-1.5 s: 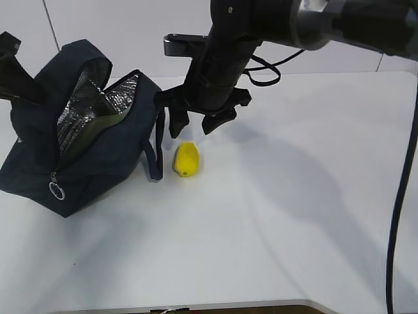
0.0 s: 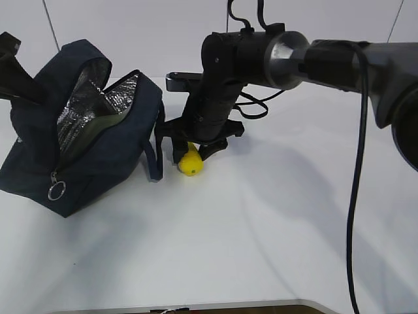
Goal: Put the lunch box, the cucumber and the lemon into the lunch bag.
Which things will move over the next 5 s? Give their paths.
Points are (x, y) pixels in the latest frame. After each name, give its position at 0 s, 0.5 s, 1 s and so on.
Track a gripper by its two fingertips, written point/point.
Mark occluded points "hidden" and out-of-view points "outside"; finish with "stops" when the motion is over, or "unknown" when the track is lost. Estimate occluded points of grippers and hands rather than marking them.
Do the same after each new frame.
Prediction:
yellow lemon: (190, 160) (189, 143) (158, 104) (124, 97) (101, 116) (73, 127) stops
robot's right gripper: (176, 159)/(198, 157) (181, 158)/(201, 156) (150, 86)/(172, 88) (104, 85)/(126, 93) (95, 90)/(125, 101) (100, 102)/(131, 109) (118, 83)/(149, 87) (122, 86)/(156, 84) (158, 116)/(191, 109) (148, 93)/(182, 91) (148, 103)/(174, 104)

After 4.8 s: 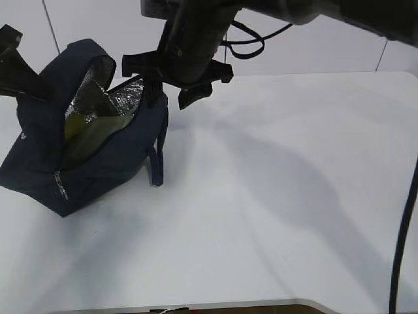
yellow lemon: (73, 127) (73, 127) (73, 127) (73, 127) (73, 127) (77, 129) (121, 131) (160, 130) (173, 129) (186, 131) (198, 133)
navy lunch bag: (83, 132) (83, 132) (83, 132) (82, 132) (82, 132) (85, 134) (130, 127) (170, 120) (183, 121) (194, 126) (206, 132)
green cucumber: hidden hidden hidden hidden (138, 123) (146, 127) (172, 106) (195, 84) hidden hidden hidden
robot's left gripper: (44, 94)/(44, 94) (44, 94)/(44, 94) (44, 94)/(44, 94) (44, 94)/(44, 94) (44, 95)/(44, 94) (48, 98)/(48, 98) (86, 89)/(86, 88) (129, 77)/(129, 77) (166, 87)/(166, 87) (173, 99)/(174, 98) (170, 107)/(178, 93)
robot's right gripper: (149, 103)/(178, 104) (148, 112)/(175, 113) (143, 119)/(169, 121) (142, 122)/(168, 125) (150, 123)/(159, 124) (168, 133)/(169, 133) (195, 110)/(195, 110) (221, 60)/(221, 60) (240, 57)/(241, 56) (234, 78)/(236, 77) (225, 82)/(244, 72)

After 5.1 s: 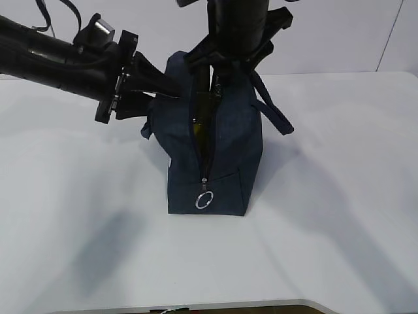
robot's left gripper: (170, 108)/(178, 92) (156, 111)/(165, 93) (151, 96)/(157, 77) (100, 76)/(113, 65) (42, 54)/(59, 48) outside/(11, 11) outside outside stops
robot's right gripper: (224, 82)/(244, 71) (220, 74)/(240, 64) (224, 48)/(246, 38) outside outside (310, 12)/(330, 3) (292, 95)/(310, 85) (256, 139)/(272, 128) (245, 204)/(259, 192) (222, 229)/(234, 217) (213, 234)/(229, 221)

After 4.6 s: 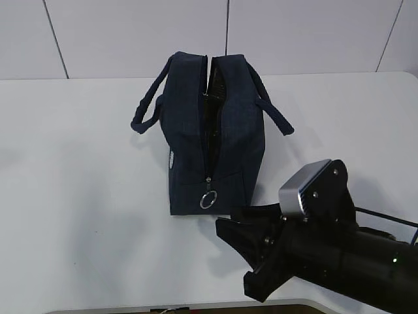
robot's right gripper: (219, 230)/(231, 218) (213, 230)/(229, 217) (205, 217)/(225, 204) (201, 214)/(221, 202) (197, 213)/(217, 201) (187, 215)/(206, 200) (190, 211)/(206, 200) (194, 209)/(205, 202) (196, 212)/(208, 204) (203, 208)/(203, 208) (205, 198)/(206, 198)

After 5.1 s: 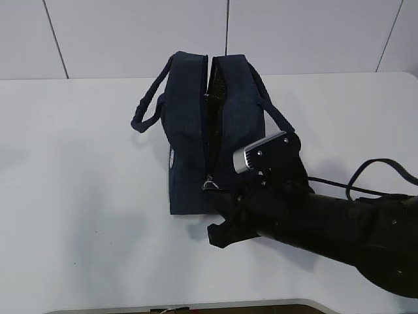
navy lunch bag: (212, 133) (217, 130) (215, 130) (206, 126) (205, 125) (206, 126) (207, 127) stops
robot's left gripper: outside outside outside outside outside (38, 167)/(50, 172) (112, 167)/(123, 177) (148, 153)/(161, 163) (165, 143)/(179, 157) (180, 139)/(190, 149) (185, 143)/(185, 144)
robot's right gripper: (208, 198)/(208, 198) (217, 176)/(217, 176) (211, 153)/(211, 153) (196, 113)/(196, 113) (199, 94)/(199, 93) (206, 94)/(206, 94) (209, 95)/(209, 95) (210, 97)/(210, 97) (211, 98)/(211, 98) (211, 99)/(211, 99) (210, 88)/(210, 88)

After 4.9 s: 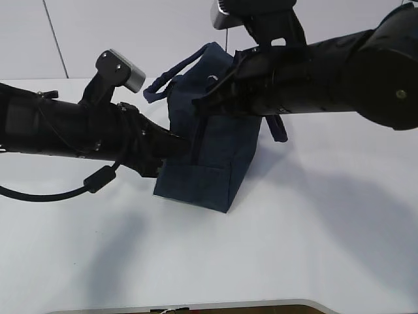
navy lunch bag: (210, 128) (209, 128) (204, 134) (207, 138) (206, 137) (206, 137) (204, 139) (203, 139) (201, 138) (198, 136) (197, 135)
robot's left gripper: (185, 143)/(185, 144) (185, 146)/(185, 146) (178, 156)/(179, 156) (187, 165)/(188, 166) (179, 159)/(180, 160) (168, 142)/(189, 155) (170, 127)/(187, 137) (179, 127)/(180, 127) (179, 129)/(179, 129) (159, 110)/(173, 116) (150, 101)/(171, 109)
robot's right gripper: (211, 96)/(211, 96) (211, 81)/(211, 81) (208, 70)/(209, 70) (211, 63)/(211, 62) (215, 60)/(215, 60) (221, 73)/(221, 73) (220, 79)/(220, 79) (219, 75)/(219, 75) (214, 61)/(215, 61) stops

